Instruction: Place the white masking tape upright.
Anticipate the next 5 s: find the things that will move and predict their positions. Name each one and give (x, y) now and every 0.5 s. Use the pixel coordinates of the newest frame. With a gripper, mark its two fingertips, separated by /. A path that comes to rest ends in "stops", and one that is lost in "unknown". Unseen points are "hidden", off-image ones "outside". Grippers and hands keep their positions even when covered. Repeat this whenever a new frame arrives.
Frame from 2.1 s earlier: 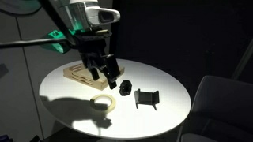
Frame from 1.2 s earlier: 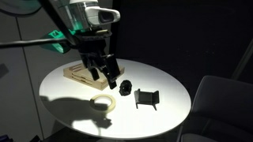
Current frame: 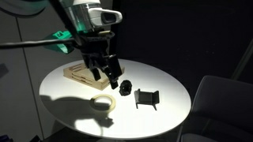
white masking tape roll: (103, 103) (103, 103) (103, 103) (103, 103) (103, 103) (103, 103) (104, 105) (106, 107) (111, 98) (116, 90) (121, 88)
gripper: (115, 88)/(99, 80) (122, 84)/(106, 78) (116, 97)/(102, 88) (116, 107)/(103, 96) (118, 113)/(104, 101) (119, 118)/(107, 108) (116, 115)/(112, 112) (117, 113)/(113, 111) (126, 99)/(121, 98) (131, 87)/(127, 88) (135, 81)/(131, 83)

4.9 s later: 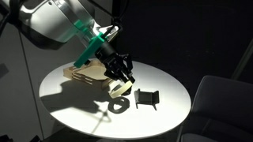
white masking tape roll: (120, 88) (122, 83) (121, 79) (117, 82) (112, 84) (112, 84) (113, 84) (114, 86) (114, 89) (114, 91) (113, 92)
gripper: (134, 82)/(130, 84) (133, 73)/(130, 77) (130, 67)/(128, 72) (126, 70)/(124, 74) (118, 72)/(117, 76) (118, 71)/(117, 76) (119, 71)/(118, 75) (120, 74)/(119, 78) (119, 78)/(118, 82) stops

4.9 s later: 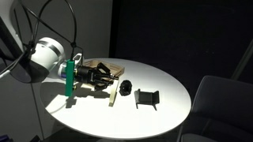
gripper: (119, 79)/(118, 83) (118, 78)/(117, 82) (118, 74)/(116, 86) (116, 71)/(113, 88) (113, 70)/(111, 87) (108, 68)/(105, 85) (98, 62)/(95, 80) (95, 65)/(85, 77) (86, 71)/(74, 76) (71, 73)/(59, 69) (69, 68)/(56, 63)

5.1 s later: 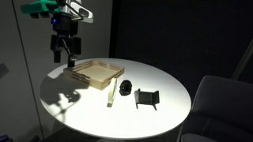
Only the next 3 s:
gripper: (70, 67)/(58, 63) (80, 59)/(65, 58) (83, 54)/(69, 52) (74, 53)/(61, 47) (74, 56)/(57, 51) (76, 57)/(59, 53) (76, 57)/(59, 53)

